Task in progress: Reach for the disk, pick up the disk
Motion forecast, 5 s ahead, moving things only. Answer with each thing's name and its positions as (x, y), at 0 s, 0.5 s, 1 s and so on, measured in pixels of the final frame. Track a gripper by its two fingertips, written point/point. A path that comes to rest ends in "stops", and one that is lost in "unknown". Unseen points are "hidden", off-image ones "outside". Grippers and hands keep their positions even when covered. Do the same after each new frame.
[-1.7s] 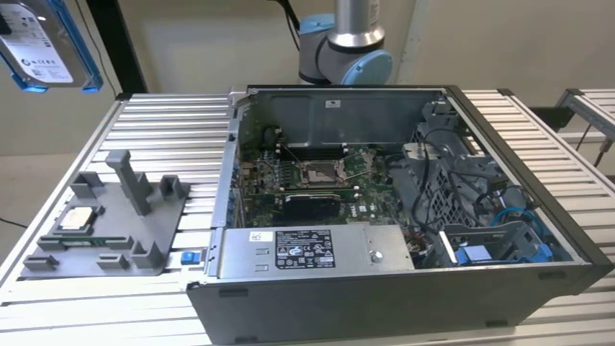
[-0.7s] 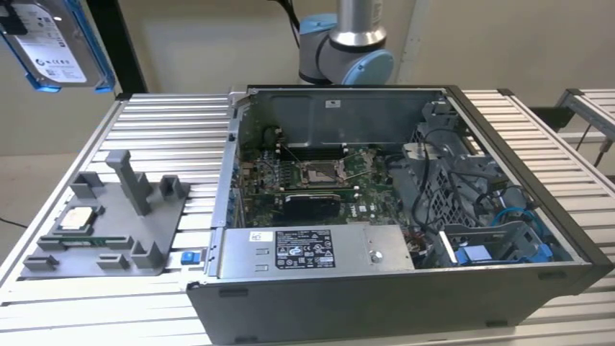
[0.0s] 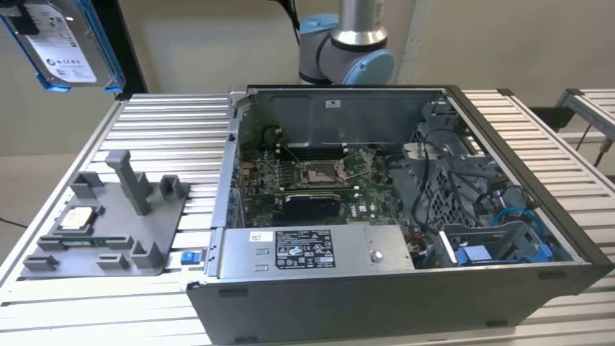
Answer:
hard disk in blue caddy: (62, 35) (69, 35) (76, 35) (82, 35) (89, 35) (95, 35) (103, 35) (112, 35) (121, 35) (128, 35) (135, 35)
gripper: (33, 30)/(33, 30) (41, 30)/(41, 30) (49, 30)/(49, 30) (56, 30)/(56, 30) (64, 30)/(64, 30) (71, 30)/(71, 30) (78, 30)/(78, 30) (86, 30)/(86, 30) (94, 30)/(94, 30) (102, 30)/(102, 30) (110, 30)/(110, 30)

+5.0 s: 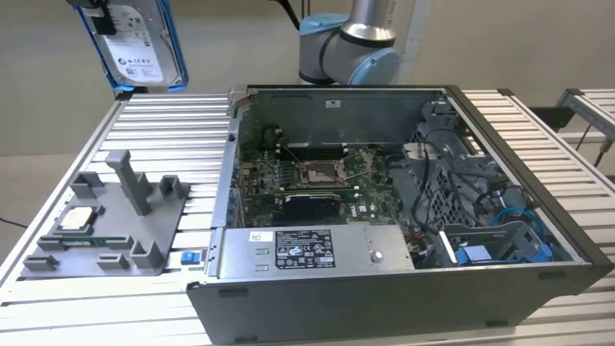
hard disk in blue caddy: (135, 35) (141, 35) (148, 35) (156, 35) (163, 34) (171, 34) (179, 34) (188, 34) (196, 34) (203, 34) (211, 34)
gripper: (110, 30)/(110, 30) (118, 30)/(118, 30) (126, 30)/(126, 30) (134, 30)/(134, 30) (142, 30)/(142, 30) (150, 30)/(150, 30) (159, 30)/(159, 30) (166, 30)/(166, 30) (174, 30)/(174, 30) (182, 30)/(182, 30) (190, 30)/(190, 30)

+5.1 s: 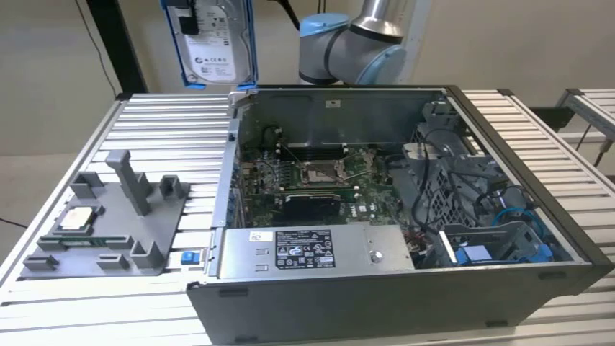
hard disk in blue caddy: (212, 34) (221, 34) (230, 34) (239, 34) (249, 34) (256, 33) (264, 33) (271, 33) (277, 33) (282, 33) (286, 33)
gripper: (191, 30)/(191, 30) (201, 30)/(201, 30) (209, 30)/(209, 30) (219, 30)/(219, 30) (228, 30)/(228, 30) (237, 30)/(237, 30) (244, 29)/(244, 29) (251, 29)/(251, 29) (257, 29)/(257, 29) (262, 29)/(262, 29) (267, 29)/(267, 29)

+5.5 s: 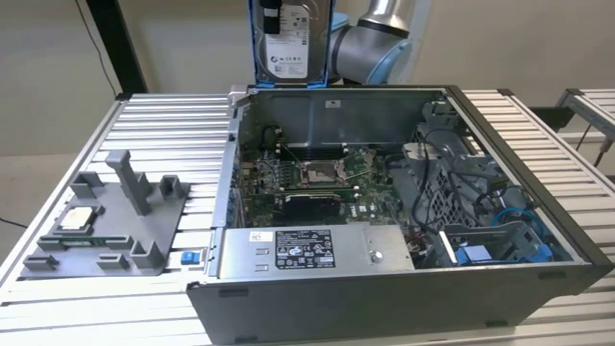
hard disk in blue caddy: (290, 33) (291, 33) (291, 33) (291, 34) (292, 35) (293, 36) (294, 37) (297, 38) (301, 40) stops
gripper: (271, 29)/(271, 29) (271, 29)/(271, 29) (271, 30)/(271, 30) (271, 31)/(271, 31) (271, 32)/(271, 32) (272, 33)/(272, 33) (272, 34)/(272, 34) (275, 35)/(275, 35) (279, 37)/(279, 37) stops

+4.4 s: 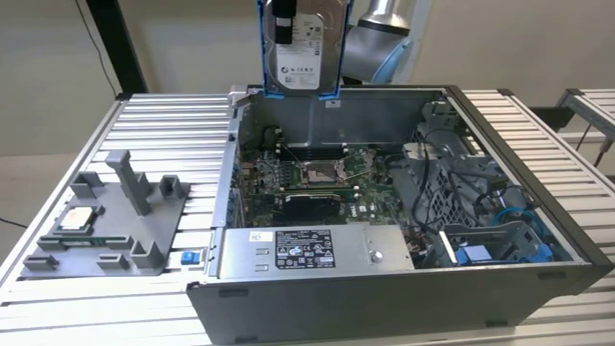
hard disk in blue caddy: (304, 41) (304, 42) (304, 43) (304, 44) (305, 45) (306, 48) (306, 50) (307, 52) (308, 56) (310, 58) (311, 61)
gripper: (282, 39)/(282, 39) (282, 39)/(282, 39) (282, 39)/(282, 39) (282, 41)/(282, 41) (283, 43)/(283, 43) (284, 45)/(284, 45) (284, 48)/(284, 48) (285, 50)/(285, 50) (285, 53)/(285, 53) (286, 56)/(286, 56) (287, 58)/(287, 58)

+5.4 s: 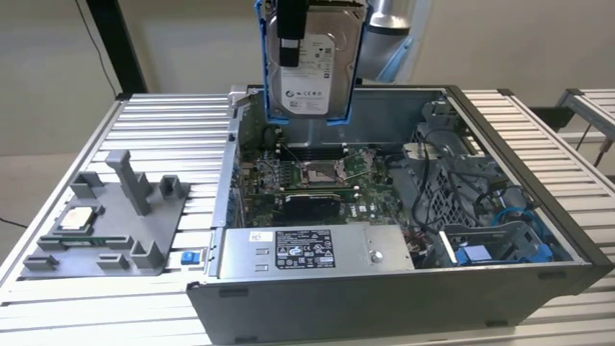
hard disk in blue caddy: (311, 63) (313, 66) (316, 69) (321, 73) (328, 79) (335, 84) (342, 88) (349, 93) (356, 99) (364, 104) (370, 110)
gripper: (287, 61)/(287, 61) (288, 63)/(288, 63) (290, 67)/(290, 67) (296, 71)/(296, 71) (302, 76)/(302, 76) (309, 81)/(309, 81) (316, 87)/(316, 87) (322, 92)/(322, 92) (329, 98)/(329, 98) (335, 103)/(335, 103) (341, 108)/(341, 108)

